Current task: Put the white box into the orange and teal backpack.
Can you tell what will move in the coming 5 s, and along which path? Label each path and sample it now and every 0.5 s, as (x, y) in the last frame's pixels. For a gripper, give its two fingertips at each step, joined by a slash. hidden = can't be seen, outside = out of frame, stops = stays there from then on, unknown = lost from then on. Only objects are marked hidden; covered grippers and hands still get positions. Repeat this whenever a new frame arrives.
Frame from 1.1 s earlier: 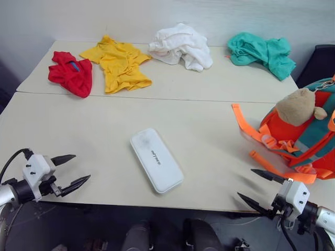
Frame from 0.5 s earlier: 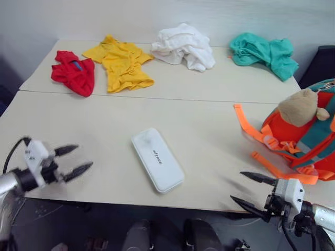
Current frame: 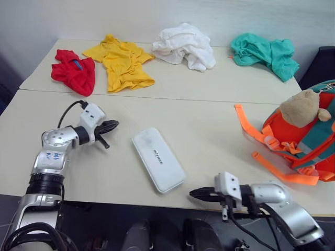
white box: (158, 160) (159, 159) (161, 157) (162, 156) (162, 156) (170, 155) (170, 155) (166, 154) (164, 152) (155, 153) (147, 153)
beige plush keychain: (299, 107) (299, 107) (299, 107) (299, 107) (299, 107) (299, 107) (299, 107) (299, 107) (299, 107) (297, 106) (292, 103)
left gripper: (119, 123)/(118, 122) (130, 136)/(129, 134) (125, 153)/(124, 151) (116, 152)/(115, 150) (135, 142)/(134, 140) (137, 156)/(136, 154) (119, 156)/(117, 157) (139, 150)/(136, 153) (156, 150)/(153, 154) (147, 154)/(144, 157) (139, 157)/(136, 157)
right gripper: (189, 194)/(190, 192) (185, 185)/(186, 184) (193, 169)/(194, 167) (198, 171)/(199, 169) (191, 167)/(192, 164) (199, 151)/(200, 149) (204, 151)/(205, 149) (198, 152)/(199, 150) (194, 153)/(195, 151) (258, 167)/(260, 166) (301, 168)/(303, 168)

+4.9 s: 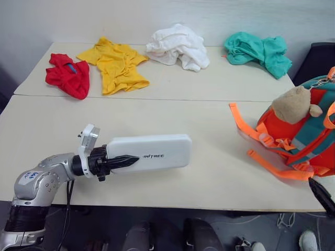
white box: (149, 154) (142, 149) (112, 122) (109, 113) (123, 107) (140, 117) hidden hidden hidden hidden hidden
orange and teal backpack: (307, 130) (306, 121) (274, 111) (216, 123) (215, 124) (216, 122) (217, 121) (216, 120) (217, 120) (211, 120) (202, 122)
beige plush keychain: (294, 105) (285, 96) (231, 95) (169, 127) (177, 138) (173, 133) (173, 132) (174, 133) (176, 133) (160, 124) (136, 134)
left gripper: (140, 158)/(137, 158) (134, 153)/(131, 153) (108, 127)/(106, 127) (105, 122)/(102, 120) (115, 119)/(114, 115) (144, 124)/(143, 117) (188, 119)/(187, 111) (147, 140)/(151, 117) (181, 146)/(178, 111) (159, 127)/(157, 116) (138, 135)/(137, 128)
right gripper: (309, 178)/(311, 178) (269, 124)/(272, 127) (216, 122)/(219, 123) (189, 158)/(193, 159) (196, 157)/(199, 158) (195, 156)/(198, 157) (194, 154)/(197, 155) (193, 151)/(196, 152) (193, 149)/(196, 150) (190, 145)/(193, 147) (192, 148)/(195, 149)

